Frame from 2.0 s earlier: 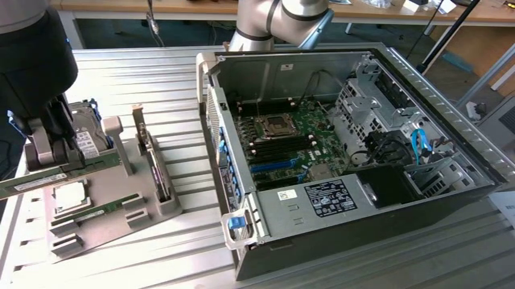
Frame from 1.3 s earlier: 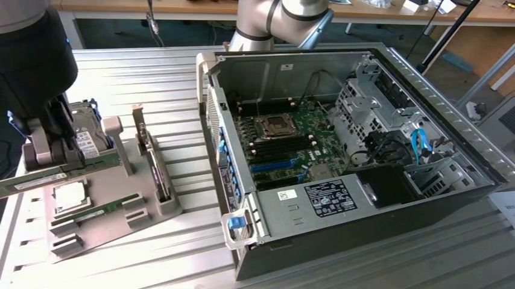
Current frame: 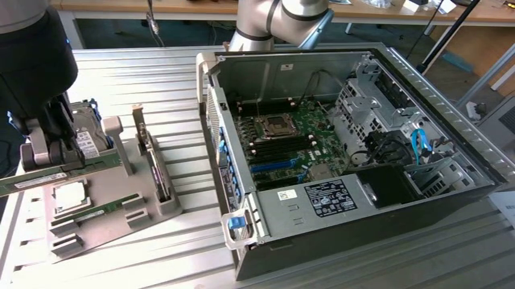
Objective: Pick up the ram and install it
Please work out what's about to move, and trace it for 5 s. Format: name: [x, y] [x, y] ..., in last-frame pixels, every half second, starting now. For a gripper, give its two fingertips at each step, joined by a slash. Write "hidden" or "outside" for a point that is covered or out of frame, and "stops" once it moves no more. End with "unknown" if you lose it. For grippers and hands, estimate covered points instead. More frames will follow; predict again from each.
green RAM stick: [56, 173] [56, 173] [55, 172] [55, 172] [54, 171] [54, 171] [55, 170] [60, 170] [67, 170] [74, 168] [84, 167]
robot gripper: [68, 170]/[66, 165] [68, 170]/[66, 165] [67, 170]/[66, 164] [67, 168]/[65, 163] [66, 167]/[64, 162] [66, 167]/[65, 161] [68, 167]/[66, 161] [74, 166]/[72, 161] [83, 165]/[81, 159] [92, 164]/[91, 158] [103, 163]/[101, 157]

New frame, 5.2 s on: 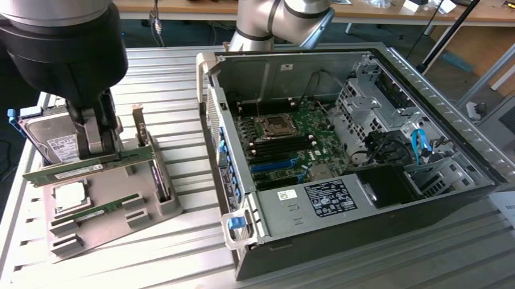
green RAM stick: [89, 166] [99, 165] [107, 164] [117, 162] [128, 161] [138, 159] [148, 158] [157, 158] [166, 157] [175, 156] [184, 156]
robot gripper: [107, 162]/[105, 157] [119, 160]/[117, 155] [129, 159]/[127, 154] [139, 158]/[137, 152] [149, 156]/[148, 150] [161, 154]/[159, 149] [172, 153]/[171, 148] [183, 152]/[182, 146] [194, 150]/[192, 145] [203, 149]/[202, 143] [212, 148]/[211, 142]

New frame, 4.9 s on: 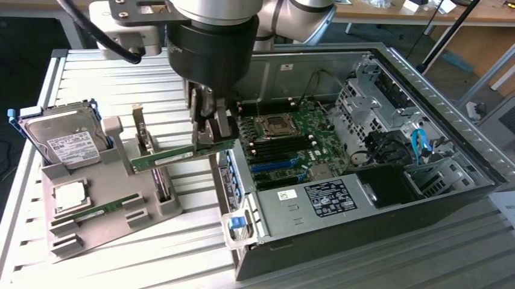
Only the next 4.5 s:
green RAM stick: [183, 156] [189, 155] [195, 154] [202, 153] [208, 152] [215, 151] [221, 150] [228, 149] [235, 148] [244, 146]
robot gripper: [211, 148]/[209, 142] [218, 147]/[216, 141] [225, 146]/[223, 140] [232, 145]/[230, 140] [239, 144]/[237, 139] [246, 143]/[244, 138] [253, 143]/[252, 137] [260, 142]/[259, 136] [269, 140]/[267, 135] [278, 139]/[277, 134]

